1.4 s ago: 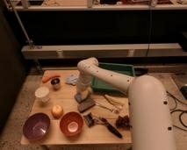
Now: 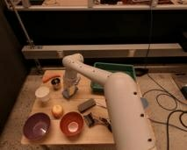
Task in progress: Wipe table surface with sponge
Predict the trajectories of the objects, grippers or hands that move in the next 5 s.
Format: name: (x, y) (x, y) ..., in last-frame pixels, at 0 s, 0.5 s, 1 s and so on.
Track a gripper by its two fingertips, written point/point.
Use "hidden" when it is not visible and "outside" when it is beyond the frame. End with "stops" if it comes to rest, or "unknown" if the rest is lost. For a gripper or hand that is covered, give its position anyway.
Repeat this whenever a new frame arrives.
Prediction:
yellow and green sponge: (71, 92) (74, 93) (77, 94) (79, 94) (76, 90) (76, 92) (77, 96) (77, 100) (76, 98) (73, 96) (70, 94)
robot's right gripper: (66, 90)/(66, 89) (66, 95)/(66, 94) (71, 96)/(70, 95) (76, 91)/(75, 90) (73, 87)/(72, 86) (68, 88)/(67, 87) (66, 94)/(66, 93) (72, 97)/(72, 96) (75, 91)/(74, 90) (70, 88)/(69, 87) (65, 92)/(64, 91)

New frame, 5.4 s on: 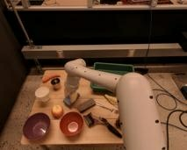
yellow and green sponge: (72, 99) (82, 97) (79, 91) (73, 91) (74, 92) (77, 93) (76, 91) (71, 90) (71, 96) (76, 98) (78, 92)
robot's right gripper: (68, 97)/(67, 96) (77, 95)/(76, 94) (75, 89)/(74, 88) (68, 88)/(67, 87) (67, 96)/(66, 95) (74, 96)/(74, 95) (73, 88)/(72, 88) (67, 88)/(66, 87) (66, 94)/(66, 93) (72, 96)/(71, 95) (74, 89)/(73, 89)

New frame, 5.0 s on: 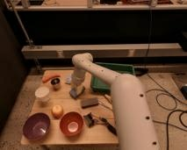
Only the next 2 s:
yellow and green sponge: (78, 92) (72, 89) (71, 95) (71, 100) (77, 100)
robot's right gripper: (74, 89)/(73, 89) (68, 87)/(67, 87) (64, 92)/(63, 91) (66, 98)/(65, 98) (73, 96)/(72, 96)

